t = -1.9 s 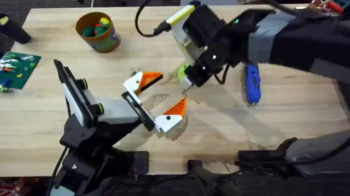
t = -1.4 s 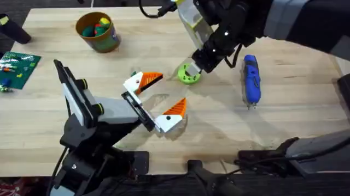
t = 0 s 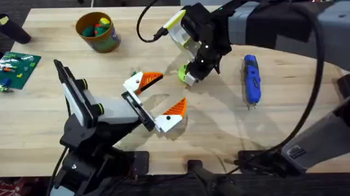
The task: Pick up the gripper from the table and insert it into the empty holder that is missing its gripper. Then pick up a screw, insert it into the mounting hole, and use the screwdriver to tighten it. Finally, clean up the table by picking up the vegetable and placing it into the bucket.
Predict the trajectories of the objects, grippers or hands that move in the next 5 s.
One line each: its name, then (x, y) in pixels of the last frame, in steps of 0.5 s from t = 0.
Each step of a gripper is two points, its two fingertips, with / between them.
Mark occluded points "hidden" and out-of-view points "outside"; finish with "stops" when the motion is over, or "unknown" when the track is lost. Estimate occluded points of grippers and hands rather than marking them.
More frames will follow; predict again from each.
small black screw: hidden hidden hidden hidden hidden (193, 43) (175, 46) hidden hidden hidden hidden
robot's right gripper: (193, 80)/(199, 73) (193, 80)/(199, 73) (195, 75)/(196, 75) (195, 75)/(195, 75) (194, 64)/(194, 64) (190, 42)/(190, 42) (162, 46)/(162, 46) (139, 64)/(139, 64) (132, 77)/(132, 77) (136, 74)/(136, 74) (135, 73)/(135, 73)

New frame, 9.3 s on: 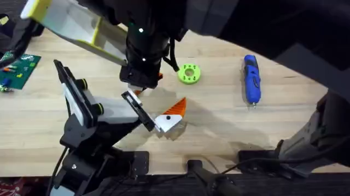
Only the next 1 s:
robot's right gripper: (138, 78)/(138, 78) (138, 78)/(138, 78) (136, 87)/(142, 62)

